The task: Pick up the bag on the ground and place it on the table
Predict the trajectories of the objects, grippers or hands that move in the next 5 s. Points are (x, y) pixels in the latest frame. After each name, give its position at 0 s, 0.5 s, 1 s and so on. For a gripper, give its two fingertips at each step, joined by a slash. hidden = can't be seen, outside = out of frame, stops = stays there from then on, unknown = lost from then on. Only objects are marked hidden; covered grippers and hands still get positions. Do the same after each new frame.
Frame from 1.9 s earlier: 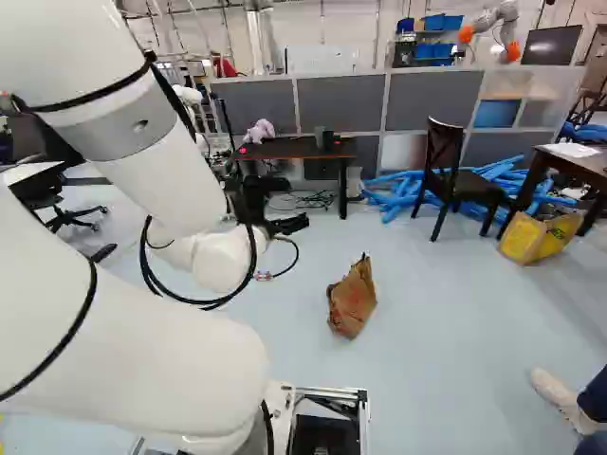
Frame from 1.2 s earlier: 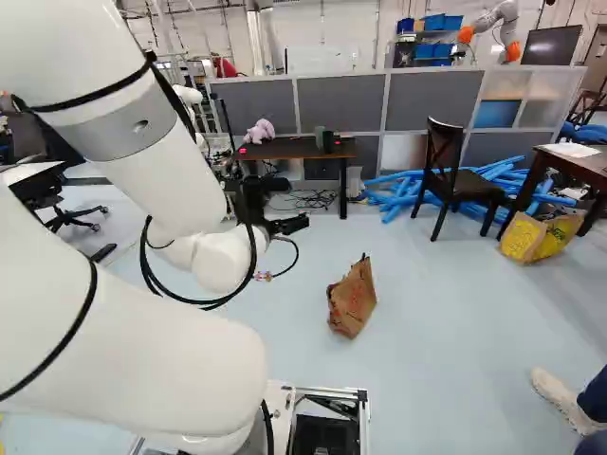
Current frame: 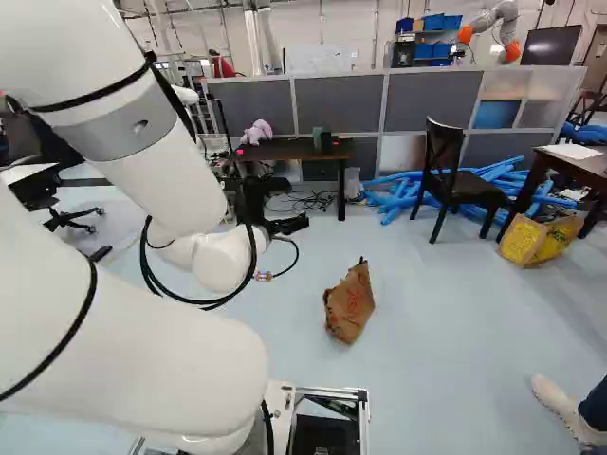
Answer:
brown paper bag: (349, 303) (339, 309) (320, 314) (308, 319) stops
black robot gripper: (309, 223)/(305, 216) (309, 223)/(305, 216) (309, 223)/(305, 216) (310, 221)/(306, 215) (310, 215)/(306, 209) (310, 210)/(306, 204) (309, 211)/(306, 206) (309, 215)/(305, 210) (309, 222)/(305, 217) (308, 231)/(304, 226) (307, 243)/(303, 237)

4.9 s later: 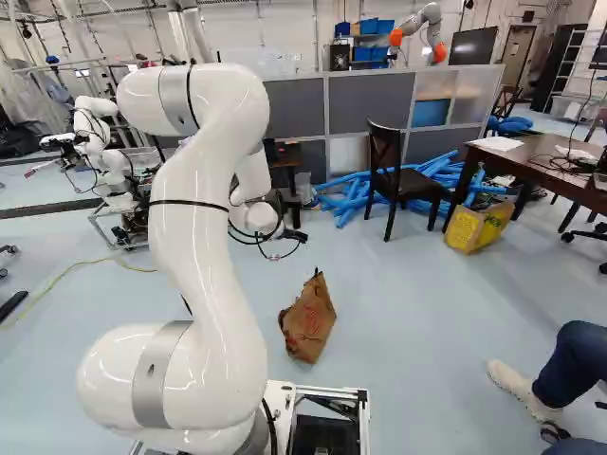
black robot gripper: (307, 240)/(303, 234) (306, 254)/(303, 247) (308, 265)/(303, 258) (309, 275)/(303, 269) (309, 285)/(302, 279) (308, 293)/(299, 287) (307, 301)/(297, 293) (306, 306)/(295, 298) (306, 312)/(294, 301) (304, 314)/(295, 306) (301, 312)/(297, 308)

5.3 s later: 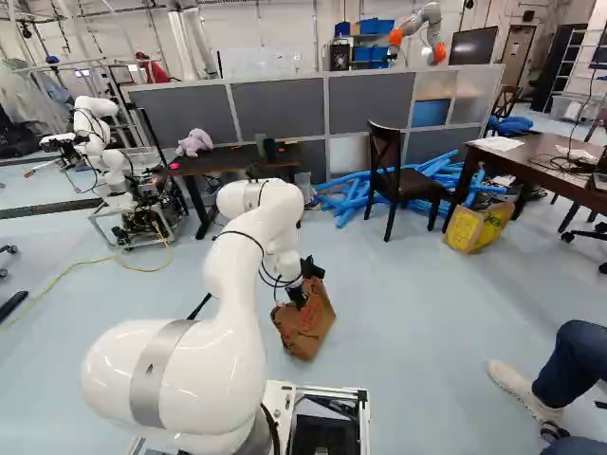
brown paper bag: (304, 318) (299, 317) (291, 317) (286, 317) (281, 316) (278, 316) (274, 315) (270, 314) (267, 313) (266, 311) (265, 304)
black robot gripper: (301, 311)/(298, 308) (297, 308)/(294, 305) (289, 308)/(286, 305) (284, 307)/(281, 304) (278, 307)/(275, 304) (273, 307)/(270, 304) (268, 306)/(266, 303) (264, 306)/(261, 303) (260, 306)/(257, 303) (258, 302)/(255, 300) (259, 295)/(256, 292)

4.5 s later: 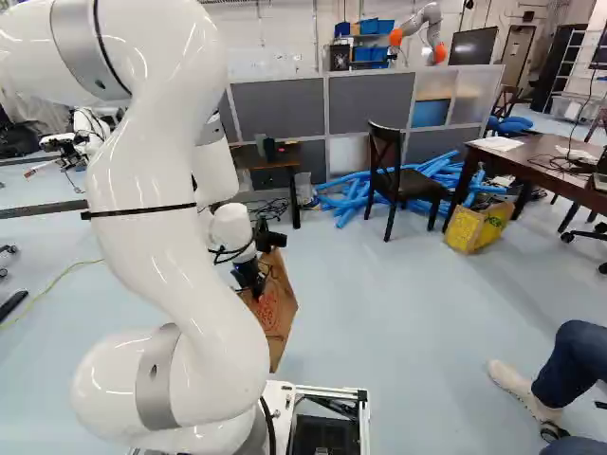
brown paper bag: (266, 311) (265, 304) (264, 296) (262, 284) (260, 274) (258, 267) (255, 263) (250, 259) (246, 254) (243, 245) (241, 235)
black robot gripper: (258, 302)/(255, 300) (259, 295)/(256, 292) (261, 286)/(258, 284) (262, 275)/(259, 272) (261, 265)/(258, 262) (259, 257)/(256, 254) (256, 251)/(253, 248) (252, 246)/(249, 244) (249, 237)/(247, 234) (248, 227)/(245, 224) (246, 216)/(243, 214)

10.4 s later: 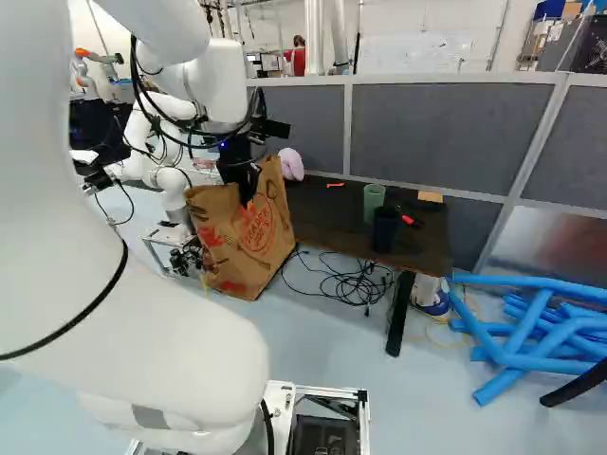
brown paper bag: (243, 229) (243, 221) (244, 212) (243, 199) (241, 192) (241, 191) (242, 191) (242, 191) (242, 190) (244, 189) (251, 184)
black robot gripper: (248, 209)/(245, 207) (248, 201)/(245, 198) (248, 193)/(246, 190) (248, 181)/(245, 178) (247, 173)/(244, 170) (247, 172)/(244, 169) (247, 172)/(244, 169) (247, 172)/(244, 169) (247, 171)/(244, 168) (250, 169)/(247, 166) (255, 167)/(252, 164)

